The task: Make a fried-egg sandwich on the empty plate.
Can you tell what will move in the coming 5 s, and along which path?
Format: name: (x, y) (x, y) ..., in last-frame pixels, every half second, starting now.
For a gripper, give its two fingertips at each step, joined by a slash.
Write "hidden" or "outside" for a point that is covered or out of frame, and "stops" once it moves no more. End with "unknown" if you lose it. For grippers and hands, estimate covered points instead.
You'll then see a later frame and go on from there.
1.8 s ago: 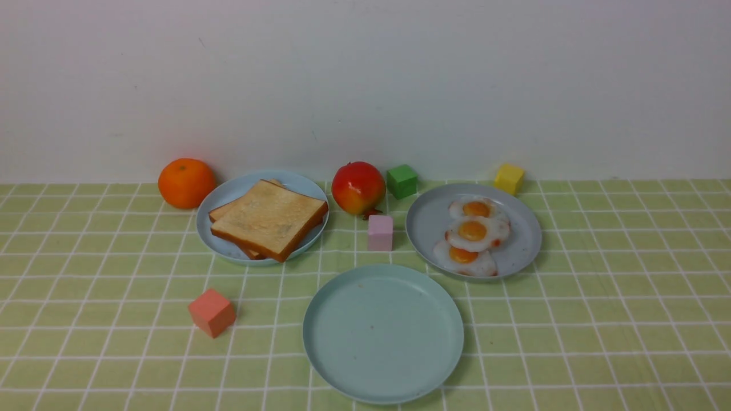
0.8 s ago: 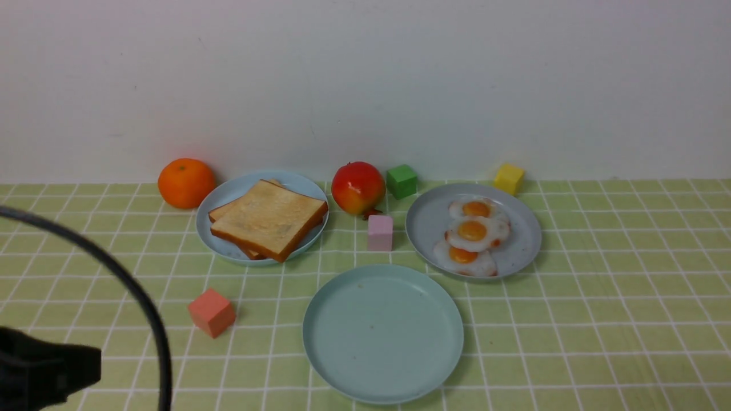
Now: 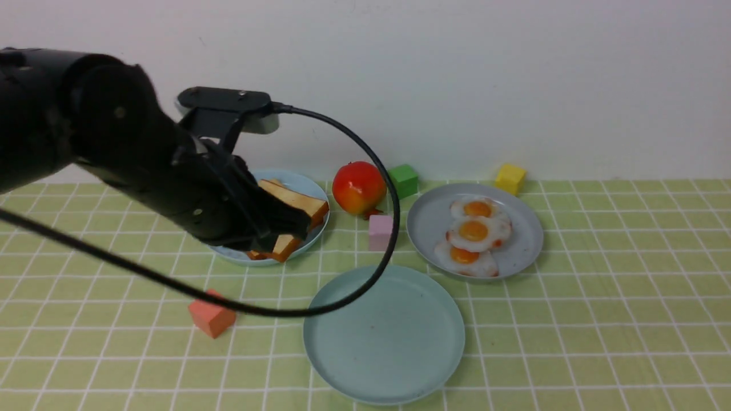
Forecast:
toast slice: (270, 218) (270, 218) (270, 218) (268, 219) (260, 201) (350, 265) (380, 307) (383, 332) stops
robot's left gripper: (269, 242)/(269, 242) (285, 207)/(313, 217) (282, 214)/(313, 230) (290, 226)/(303, 233) (292, 207)/(295, 209) (376, 260)/(379, 262) (412, 315)/(415, 318) (398, 311)/(420, 336) (396, 186)/(404, 191) (227, 298)/(227, 298) (206, 286)/(206, 286)
robot's right gripper: outside outside outside (716, 314)/(718, 313) outside outside outside outside outside (544, 247)/(562, 253) (493, 233)/(518, 248)

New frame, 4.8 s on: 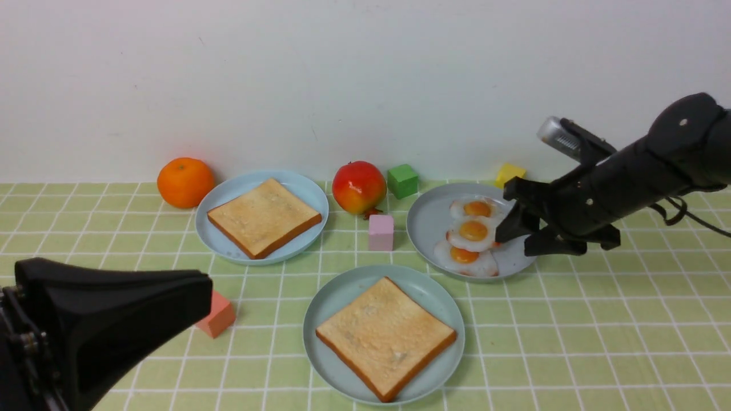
fried egg: (477, 233) (477, 233) (477, 233) (477, 233) (476, 233) (474, 231) (444, 242) (381, 307) (366, 326) stops
robot's left gripper: (204, 291)/(204, 291) (206, 286)/(206, 286) (211, 292)/(211, 292) (215, 296)/(215, 296) (215, 296)/(215, 296) (215, 296)/(215, 296) (225, 319)/(226, 320) (251, 328)/(252, 329) (247, 336)/(248, 337) (243, 345)/(245, 347) (270, 320)/(270, 320)
robot's right gripper: (498, 235)/(524, 247) (495, 221)/(517, 237) (494, 226)/(517, 243) (489, 223)/(510, 240) (488, 227)/(505, 241) (497, 220)/(502, 224) (502, 164)/(507, 168) (382, 281)/(389, 284) (389, 309)/(395, 311) (408, 294)/(426, 300) (525, 234)/(532, 234)

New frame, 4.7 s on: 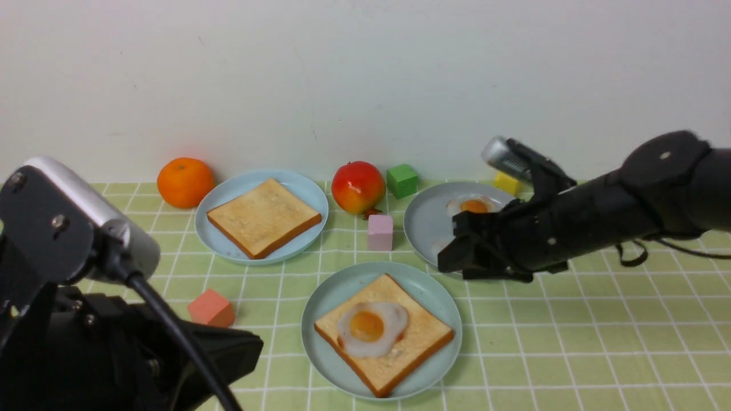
toast slice: (264, 217) (264, 217) (264, 217) (264, 217) (290, 236) (333, 267) (377, 298) (389, 312) (387, 326) (387, 332) (387, 332)
robot's left gripper: (250, 350)/(252, 352) (255, 258)/(255, 258) (266, 225)/(272, 227) (262, 229)/(287, 245) (271, 239)/(276, 243) (298, 189)/(299, 190) (406, 318)/(407, 319) (398, 331)/(400, 333) (394, 336)/(402, 345) (397, 317)/(419, 337) (312, 195)/(312, 195)
robot's right gripper: (440, 263)/(462, 270) (607, 229)/(607, 229) outside outside outside outside outside outside outside outside outside

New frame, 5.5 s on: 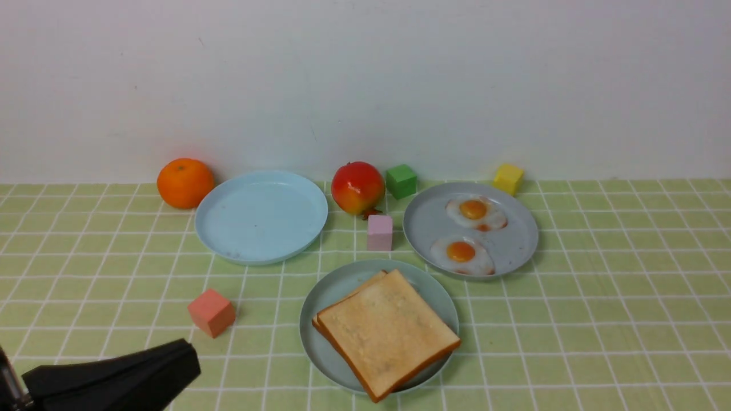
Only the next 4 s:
robot's left gripper: (196, 359)/(196, 359) (187, 359)/(187, 359) (188, 360)/(188, 360) (188, 360)/(188, 360) (189, 364)/(190, 365) (188, 363)/(190, 366) (69, 352)/(69, 352) outside outside

